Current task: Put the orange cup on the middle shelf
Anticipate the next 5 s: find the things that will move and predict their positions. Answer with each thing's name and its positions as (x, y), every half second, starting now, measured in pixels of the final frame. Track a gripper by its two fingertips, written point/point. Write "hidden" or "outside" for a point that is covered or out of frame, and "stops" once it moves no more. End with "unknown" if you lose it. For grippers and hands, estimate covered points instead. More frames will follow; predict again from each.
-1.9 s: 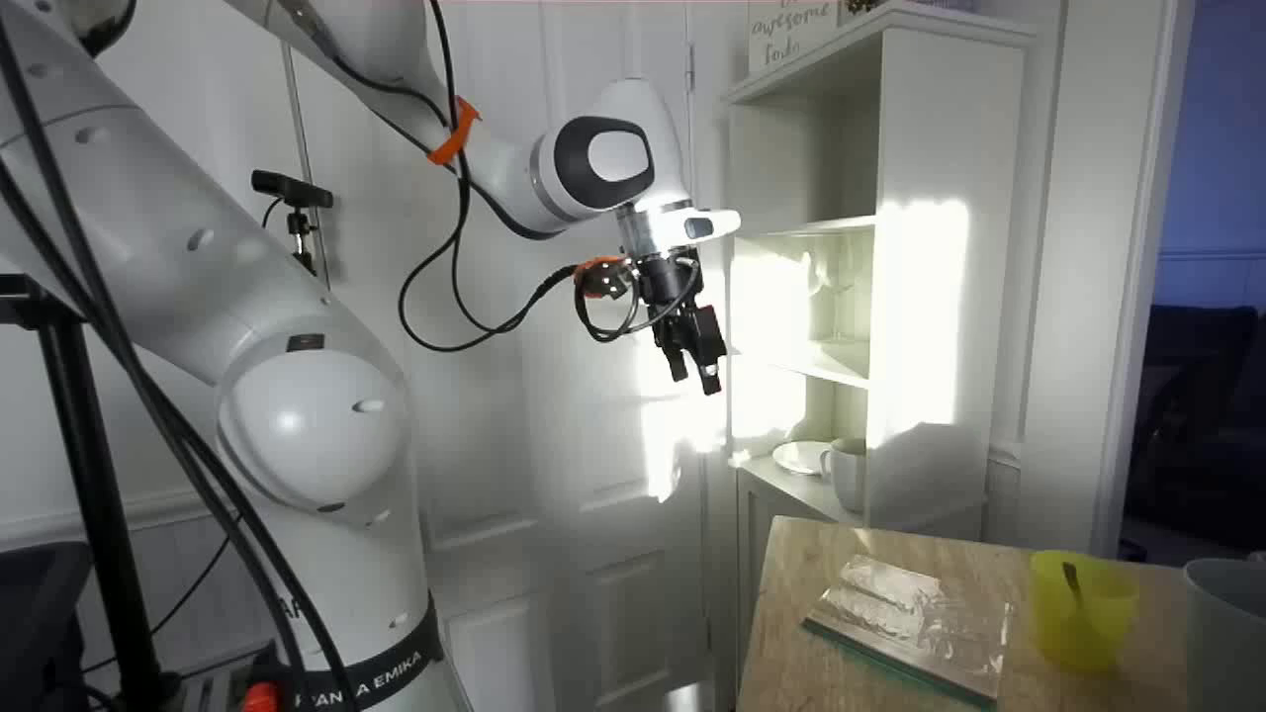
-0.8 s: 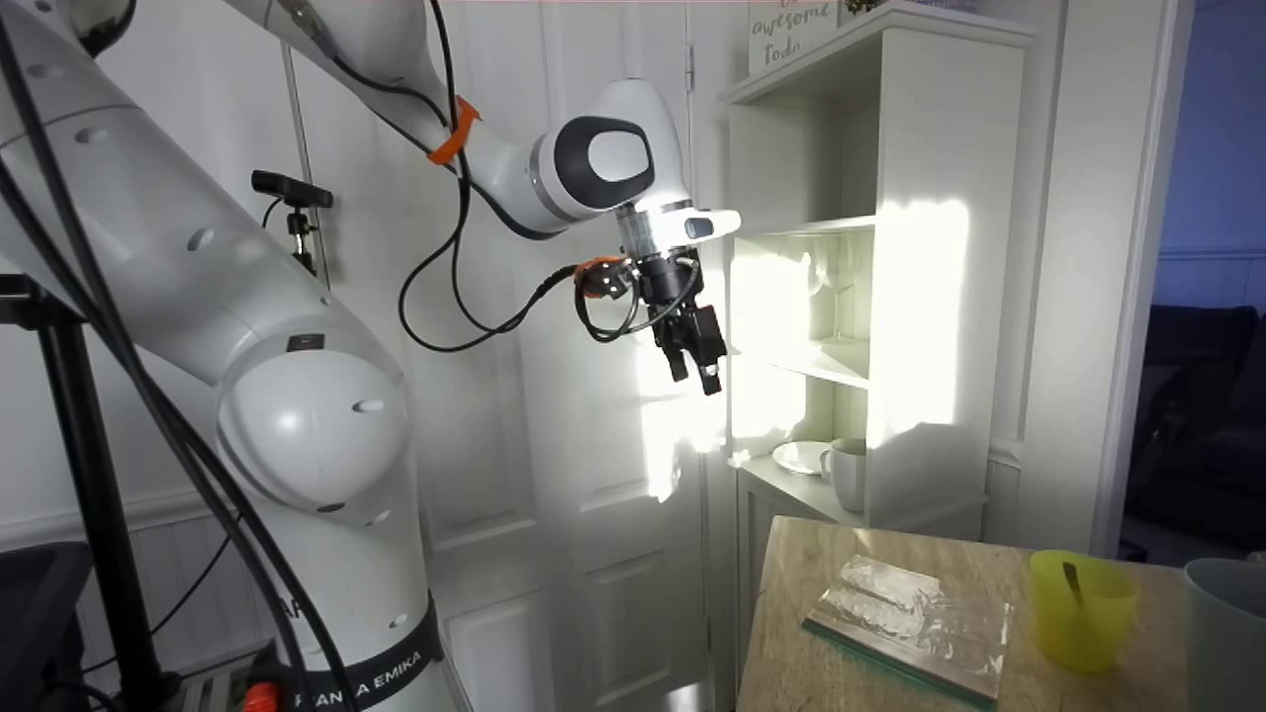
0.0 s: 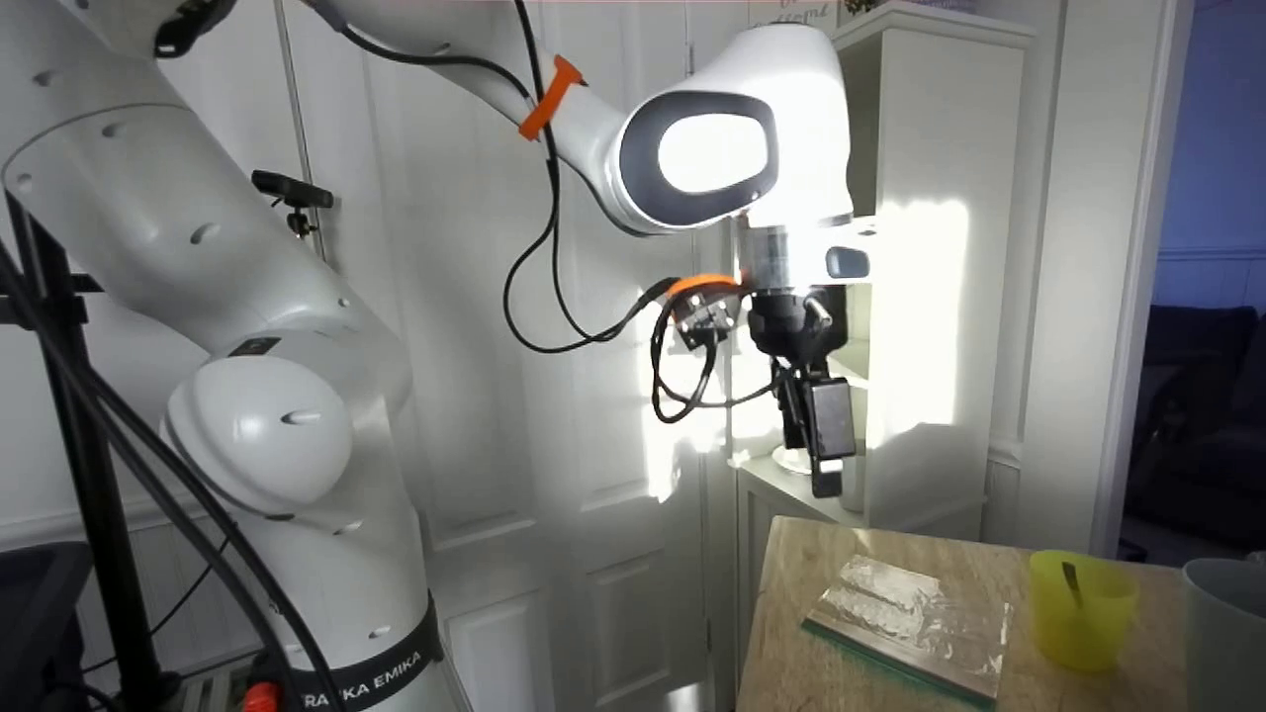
gripper: (827, 489)/(798, 447) (874, 633)/(848, 562) outside/(896, 652) outside outside outside outside outside outside outside (895, 694)/(894, 689)

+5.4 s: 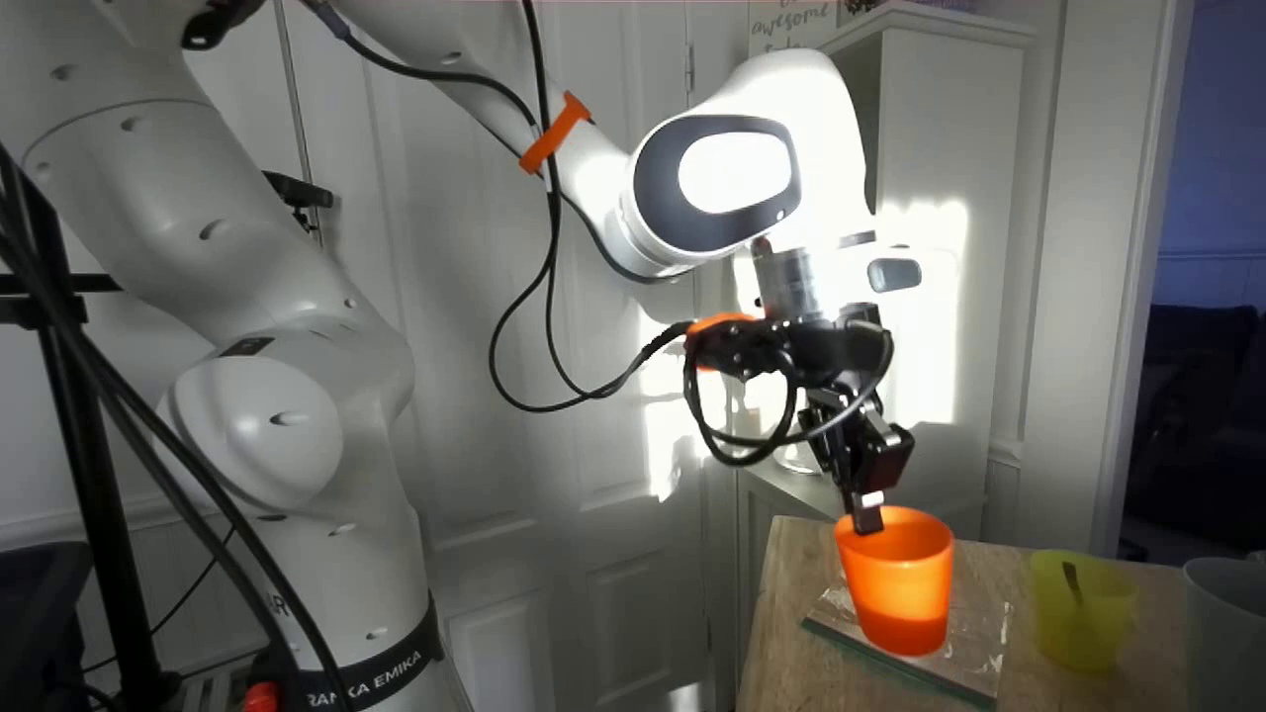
orange cup: (896, 579) (843, 459) (849, 426) (844, 418) (795, 374) (776, 329) (786, 315) (817, 327) (837, 337) (842, 340) (846, 343)
gripper: (870, 531)/(868, 529) (813, 424)/(811, 423) (830, 396)/(827, 396) (831, 397)/(828, 397) (766, 354)/(763, 354) (736, 305)/(733, 306) (763, 304)/(761, 305) (797, 315)/(795, 315) (815, 328)/(813, 329) (824, 332)/(821, 333) (833, 333)/(825, 336)

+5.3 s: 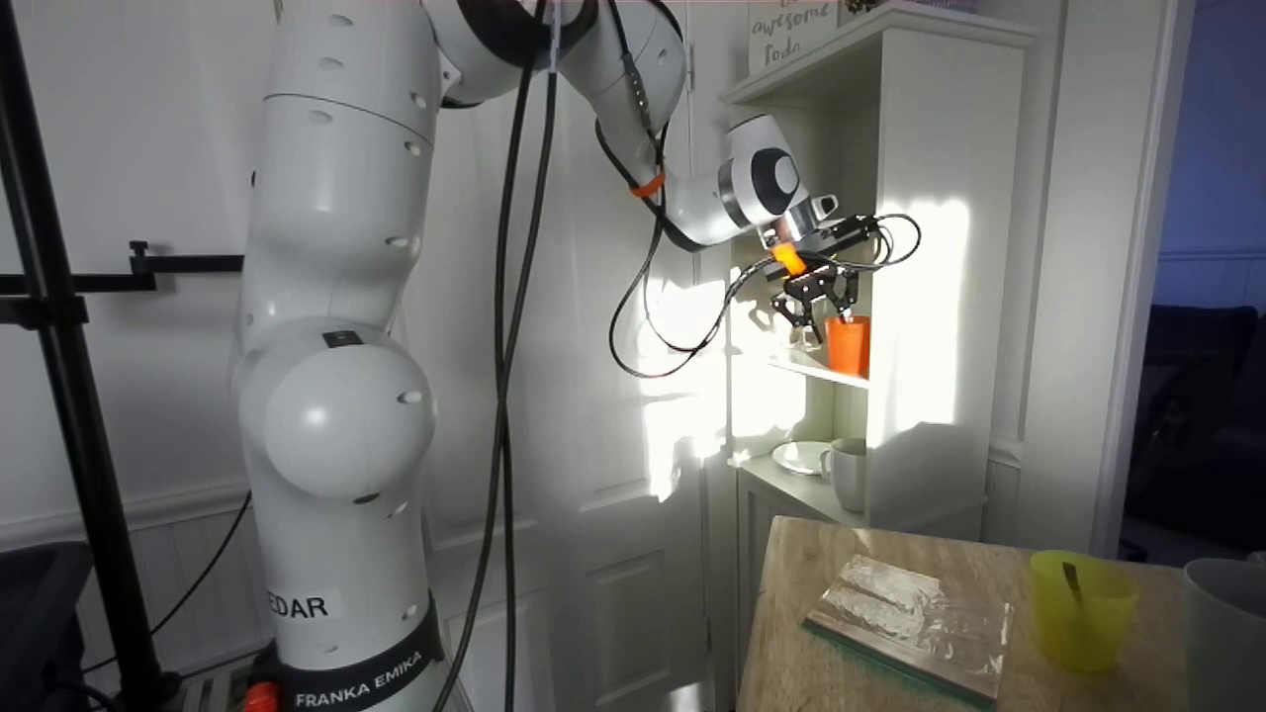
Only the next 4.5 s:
gripper: (845, 329)/(822, 339) (858, 321)/(826, 336) (860, 310)/(817, 330) (865, 309)/(828, 326) (874, 309)/(840, 327) (869, 309)/(833, 329) (844, 309)/(813, 327) (811, 294)/(765, 324) (749, 306)/(691, 316) (747, 269)/(684, 272)

